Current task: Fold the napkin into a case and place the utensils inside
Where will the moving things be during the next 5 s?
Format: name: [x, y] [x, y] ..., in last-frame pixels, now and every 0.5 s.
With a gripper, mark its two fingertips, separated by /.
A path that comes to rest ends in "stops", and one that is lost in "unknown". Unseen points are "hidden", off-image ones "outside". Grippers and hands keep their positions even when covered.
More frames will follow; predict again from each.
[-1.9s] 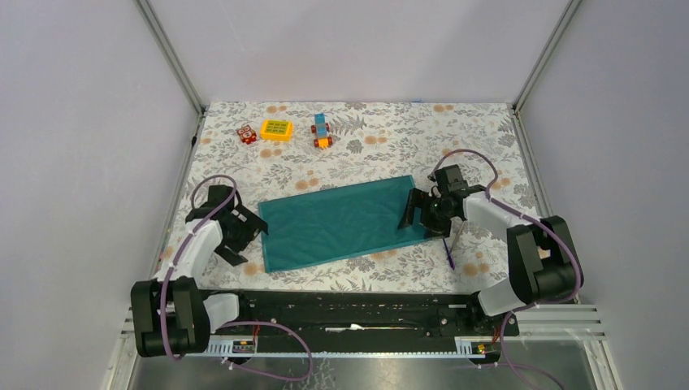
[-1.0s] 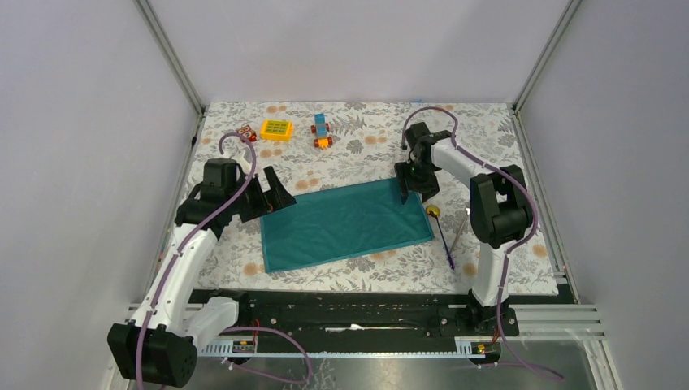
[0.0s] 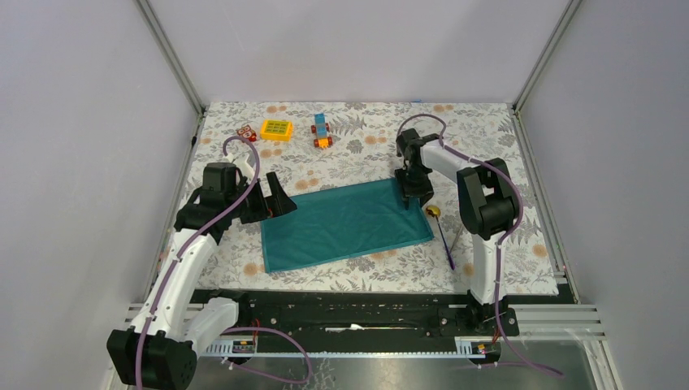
teal napkin: [344, 224] [344, 224] [353, 221] [366, 214] [352, 218] [337, 222] [334, 224] stops
robot's right gripper: [408, 208]/[420, 206] [409, 207]/[409, 207] [420, 199]/[420, 199] [431, 187]/[431, 187] [386, 200]/[386, 200] [327, 213]/[327, 213] [313, 219]/[313, 219] [311, 219]/[311, 219] [309, 222]/[309, 222] [303, 220]/[305, 220] [302, 224]/[319, 222]

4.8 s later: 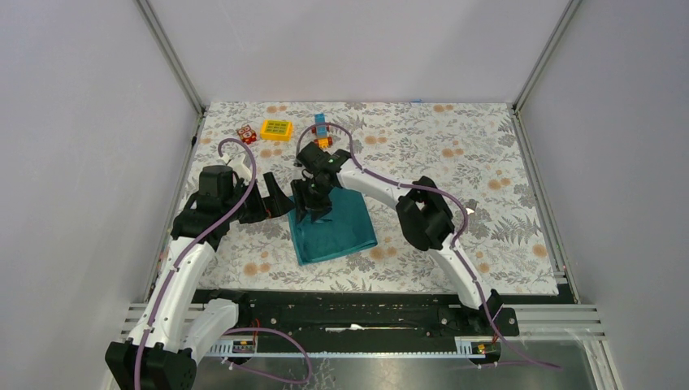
teal napkin: [332, 223] [331, 222] [331, 222] [331, 222] [331, 221] [331, 221] [331, 221] [331, 221] [338, 214] [344, 206] [346, 204]
robot's left gripper: [268, 210]/[293, 204] [268, 210]/[293, 204] [268, 211]/[294, 204] [268, 211]/[294, 204] [266, 211]/[292, 203] [278, 223]/[301, 212] [283, 229]/[305, 216] [283, 229]/[305, 216] [283, 222]/[306, 210] [287, 205]/[311, 193] [292, 206]/[310, 198]
robot's right gripper: [297, 222]/[311, 221] [319, 213]/[336, 214] [324, 209]/[339, 213] [308, 211]/[322, 215] [290, 195]/[305, 200] [368, 226]/[385, 230] [370, 238]/[383, 242] [372, 241]/[375, 242] [387, 223]/[387, 223] [388, 172]/[401, 170] [383, 207]/[401, 209]

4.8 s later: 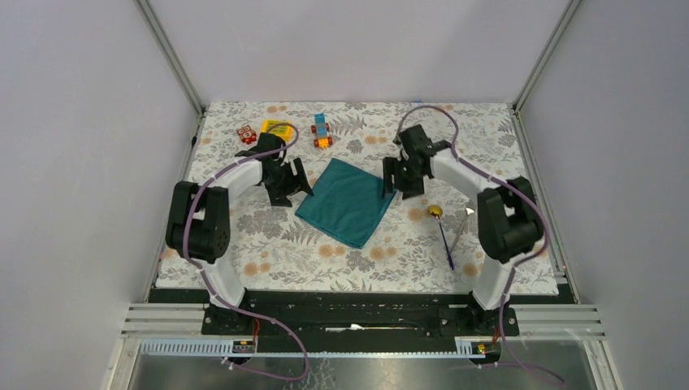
teal napkin: [346, 204] [347, 204] [352, 208] [357, 210] stops
robot's left gripper: [292, 204]/[312, 194] [294, 207]/[307, 201] [315, 234]/[323, 229] [315, 237]/[330, 229] [327, 237]/[339, 230] [325, 242]/[339, 234] [325, 242]/[336, 236] [323, 246]/[335, 241] [325, 246]/[337, 239] [331, 222]/[346, 212] [330, 186]/[344, 175]
robot's right gripper: [383, 197]/[402, 197] [379, 210]/[396, 212] [380, 216]/[397, 218] [378, 220]/[395, 223] [371, 232]/[384, 237] [362, 219]/[376, 225] [319, 191]/[330, 201] [301, 187]/[311, 197] [305, 163]/[318, 171] [341, 155]/[357, 164] [365, 164]/[377, 175]

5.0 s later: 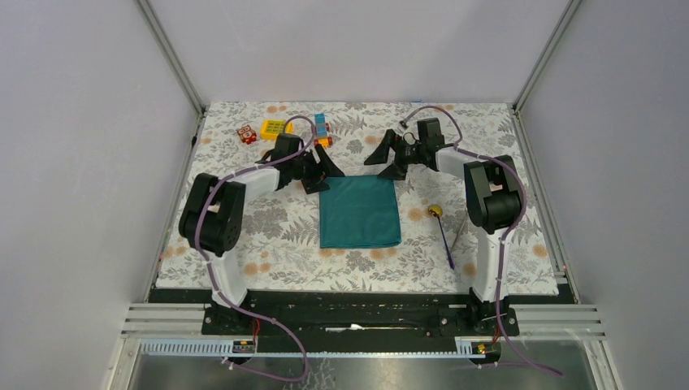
robot's left gripper: [330, 187]/[344, 175] [327, 189]/[341, 177] [318, 180]/[337, 168] [305, 243]/[318, 237] [309, 242]/[318, 239] [319, 240]/[326, 238] [331, 255]/[334, 254] [325, 259]/[340, 254] [344, 250]/[357, 245] stops
robot's right gripper: [365, 164]/[377, 175] [377, 162]/[389, 174] [390, 172]/[409, 182] [387, 219]/[408, 226] [388, 221]/[408, 228] [386, 222]/[406, 229] [390, 224]/[410, 229] [398, 223]/[411, 228] [397, 228]/[410, 232] stops

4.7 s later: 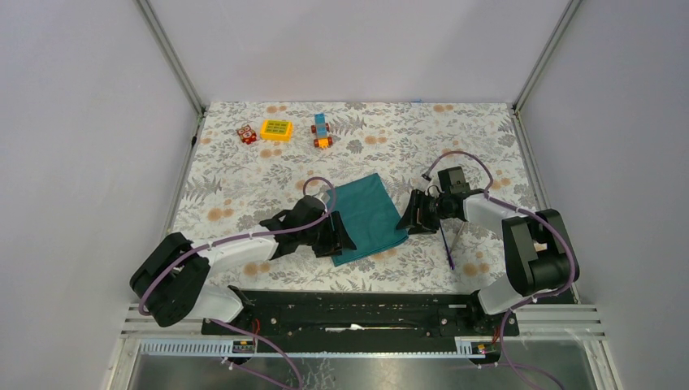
robot's left gripper: [342, 252]/[355, 247] [341, 251]/[355, 246] [337, 256]/[352, 251] [337, 256]/[351, 251] [325, 253]/[344, 245] [291, 242]/[315, 228] [285, 245]/[310, 232] [284, 245]/[308, 231] [284, 245]/[308, 231] [284, 245]/[309, 231] [310, 233]/[326, 222]
robot's right gripper: [397, 227]/[408, 231] [395, 227]/[407, 231] [396, 229]/[403, 232] [397, 231]/[402, 233] [389, 229]/[389, 229] [344, 217]/[344, 217] [326, 204]/[326, 204] [319, 202]/[319, 202] [315, 199]/[315, 199] [309, 197]/[316, 200] [326, 174]/[334, 178]

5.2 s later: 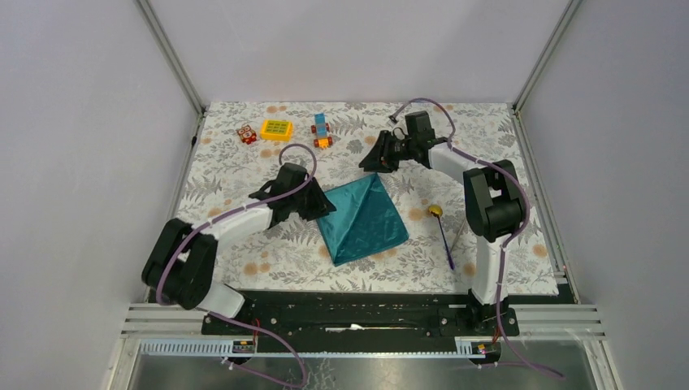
robot's left gripper: [328, 212]/[335, 208] [323, 199]/[325, 198] [321, 198]/[321, 198] [318, 202]/[318, 202] stops
robot's right gripper: [358, 167]/[362, 170] [359, 178]/[361, 180] [360, 177]/[362, 179] [363, 181]/[366, 183] [363, 176]/[366, 179] [366, 172]/[373, 177] [327, 237]/[334, 241] [332, 244]/[339, 248] [317, 251]/[326, 255] [322, 257]/[332, 260] [325, 266]/[334, 268]

